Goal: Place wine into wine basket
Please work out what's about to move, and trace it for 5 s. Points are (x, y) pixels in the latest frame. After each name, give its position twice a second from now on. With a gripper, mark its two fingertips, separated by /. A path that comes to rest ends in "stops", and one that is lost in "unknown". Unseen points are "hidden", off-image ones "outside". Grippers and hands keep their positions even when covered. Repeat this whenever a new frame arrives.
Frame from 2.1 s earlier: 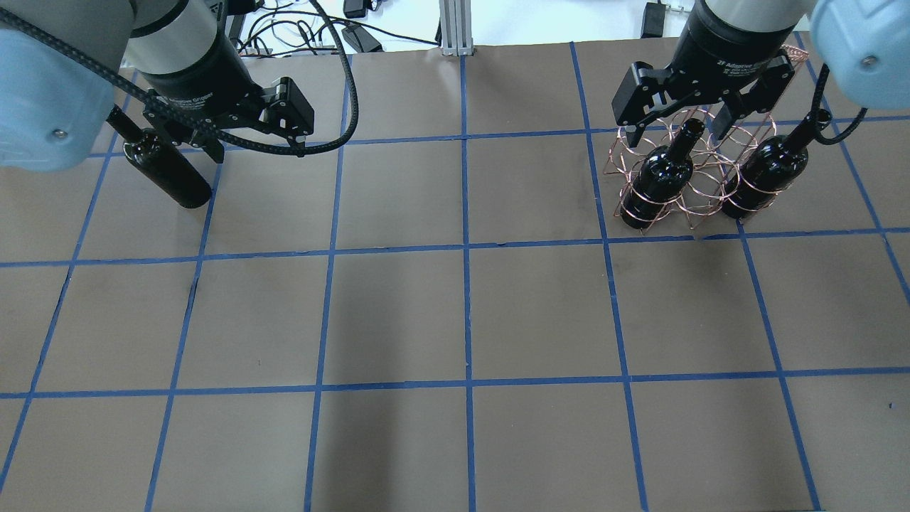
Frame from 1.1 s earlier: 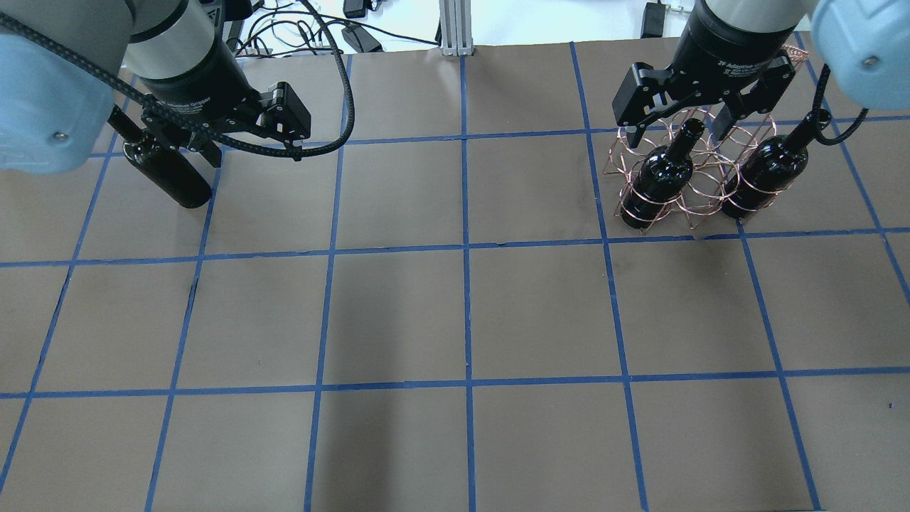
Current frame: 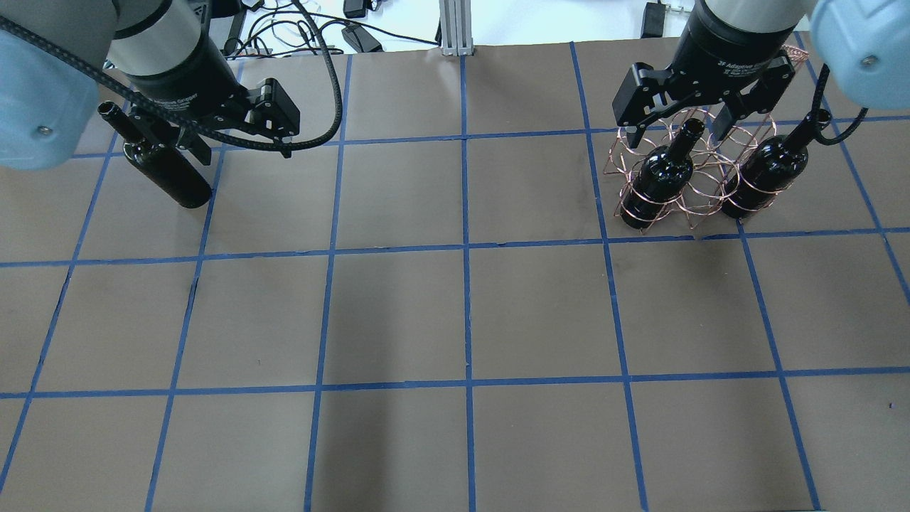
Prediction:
robot's left gripper: (210, 158)/(283, 151) (101, 127)/(174, 124) (18, 102)/(86, 107) (48, 98)/(106, 102) (85, 105)/(137, 108) (104, 105)/(153, 108) (108, 109)/(153, 112) (111, 114)/(149, 117) (115, 119)/(146, 121) (118, 126)/(136, 127) (117, 126)/(134, 127)

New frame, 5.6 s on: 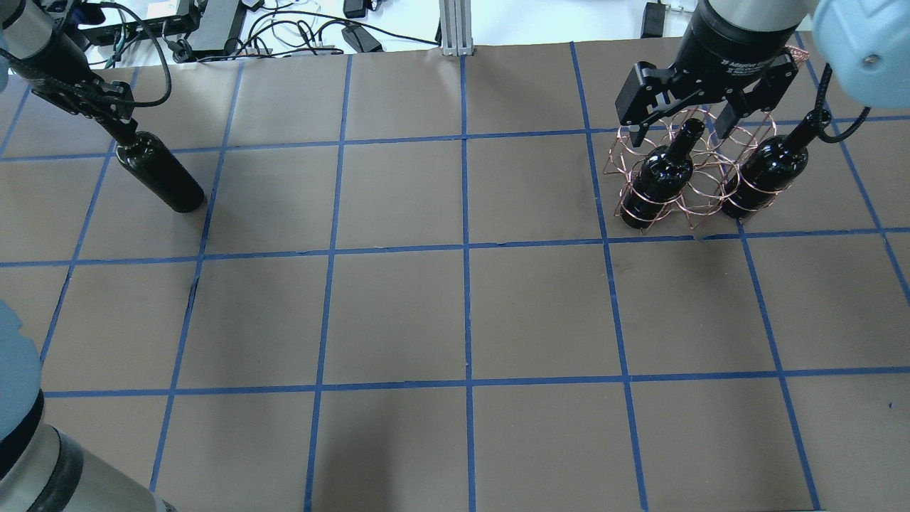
dark wine bottle: (155, 165) (230, 189) (306, 213) (381, 237) (418, 264) (428, 273) (432, 277) stops
robot's left gripper: (114, 126)/(132, 127) (149, 114)/(168, 115) (258, 138)/(278, 138) (359, 194)/(380, 195) (401, 225)/(422, 228) (410, 233)/(431, 236) (414, 235)/(435, 238) (397, 224)/(449, 229) (322, 161)/(387, 157) (182, 118)/(250, 107) (81, 126)/(156, 121)
robot's right gripper: (637, 140)/(716, 133) (637, 140)/(716, 133) (637, 139)/(716, 132) (638, 139)/(717, 132) (639, 139)/(718, 132) (639, 139)/(718, 132) (639, 139)/(718, 132) (639, 139)/(718, 133) (632, 141)/(712, 136) (566, 153)/(646, 151) (478, 185)/(558, 188)

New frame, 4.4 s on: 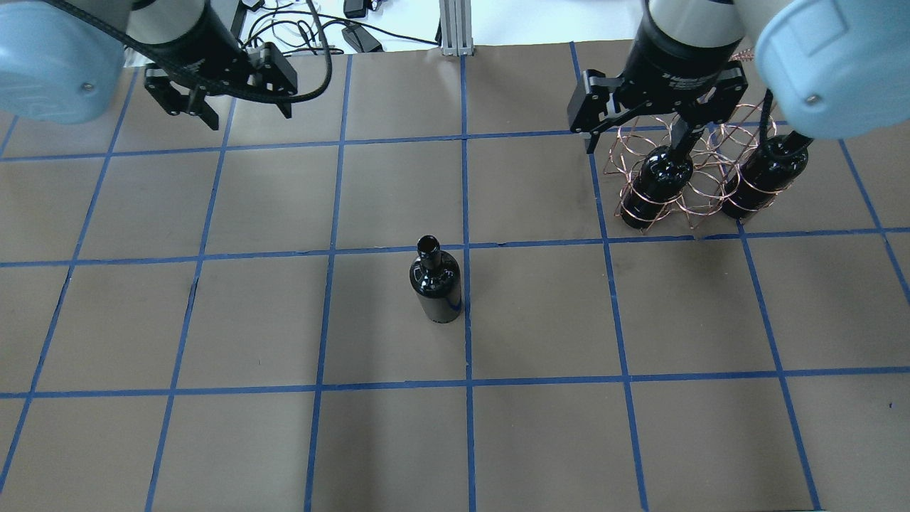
dark wine bottle: (437, 282) (437, 282) (437, 282) (437, 282) (437, 282) (437, 282) (437, 281) (438, 280) (445, 263) (544, 236) (688, 225)
robot's left gripper: (222, 125)/(288, 114) (102, 122)/(175, 114) (60, 132)/(138, 128) (56, 142)/(135, 138) (59, 153)/(137, 149) (60, 155)/(138, 150) (63, 156)/(141, 151) (66, 157)/(144, 152) (70, 160)/(147, 156) (90, 161)/(165, 156) (146, 158)/(219, 147)
robot's right gripper: (593, 146)/(673, 143) (504, 176)/(585, 178) (417, 212)/(494, 216) (398, 236)/(468, 237) (403, 250)/(468, 248) (408, 254)/(469, 251) (413, 257)/(460, 255) (424, 258)/(449, 257) (431, 243)/(453, 243) (520, 198)/(547, 198) (689, 188)/(720, 187)

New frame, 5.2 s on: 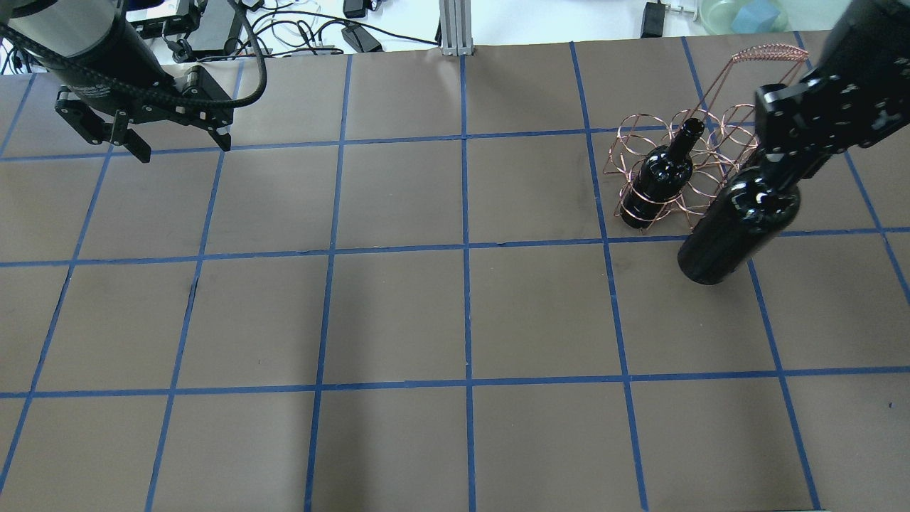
dark wine bottle: (745, 220) (800, 185) (789, 150) (772, 134) (755, 126) (748, 132) (741, 133) (739, 136) (734, 144) (728, 154) (721, 164)
robot's left gripper: (152, 157)/(225, 146) (166, 164)/(240, 155) (172, 172)/(246, 164) (174, 176)/(248, 168) stops
robot's right gripper: (760, 175)/(792, 173) (839, 135)/(869, 132) (827, 92)/(855, 89) (798, 76)/(824, 72) (784, 78)/(809, 75) (777, 85)/(800, 81) (766, 86)/(789, 83) (766, 89)/(789, 86) (757, 100)/(779, 97) (748, 106)/(769, 103) (744, 116)/(765, 114)

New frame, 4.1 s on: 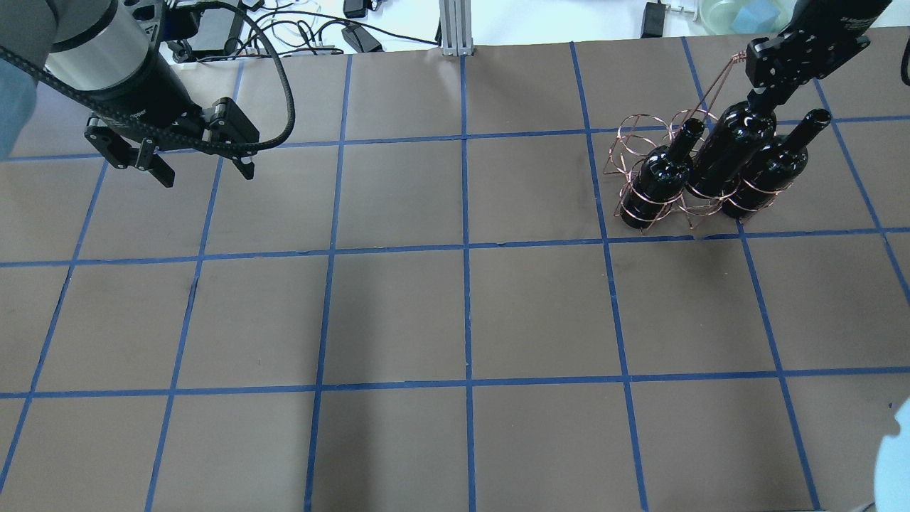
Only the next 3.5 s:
dark wine bottle: (734, 145) (727, 155) (721, 165) (716, 174) stops
robot's right gripper: (756, 101)/(778, 98) (747, 107)/(768, 105) (743, 118)/(764, 116) (735, 132)/(759, 130) (736, 106)/(797, 102) (684, 120)/(765, 114) (604, 148)/(686, 141) (613, 145)/(694, 137)

